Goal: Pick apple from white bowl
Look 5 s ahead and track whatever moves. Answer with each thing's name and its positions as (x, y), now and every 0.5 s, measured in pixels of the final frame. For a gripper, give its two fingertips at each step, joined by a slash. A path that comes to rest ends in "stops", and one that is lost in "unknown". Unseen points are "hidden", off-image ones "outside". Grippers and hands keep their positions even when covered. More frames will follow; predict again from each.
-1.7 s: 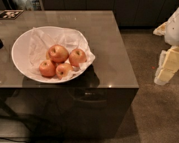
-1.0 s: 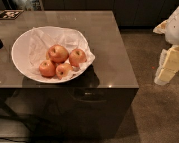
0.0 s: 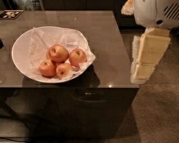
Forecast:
robot gripper: (137, 82)/(124, 12) (136, 82)/(123, 12) (120, 70)/(111, 8) (96, 53)/(93, 3) (80, 48)/(80, 7) (68, 50)/(69, 16) (62, 55)/(62, 23) (59, 58)/(60, 28) (56, 64)/(57, 35) (54, 68)/(55, 39) (54, 72)/(55, 42)

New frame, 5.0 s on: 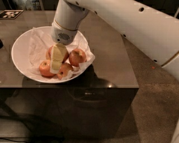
red apple: (58, 54) (58, 54) (58, 54) (58, 54) (58, 54) (58, 54) (58, 54) (58, 54) (57, 52) (57, 50) (56, 40)
red apple: (77, 58) (77, 58) (77, 58) (77, 58) (77, 58) (77, 58) (77, 58) (77, 57) (74, 57) (70, 57) (69, 58)
robot gripper: (54, 72)/(55, 42) (55, 75)/(55, 43) (56, 73)/(57, 43) (58, 71)/(59, 42) (59, 70)/(60, 43) (59, 75)/(60, 49) (58, 74)/(59, 50) (58, 73)/(59, 51) (58, 69)/(59, 49) (56, 62)/(58, 45) (55, 51)/(57, 34)

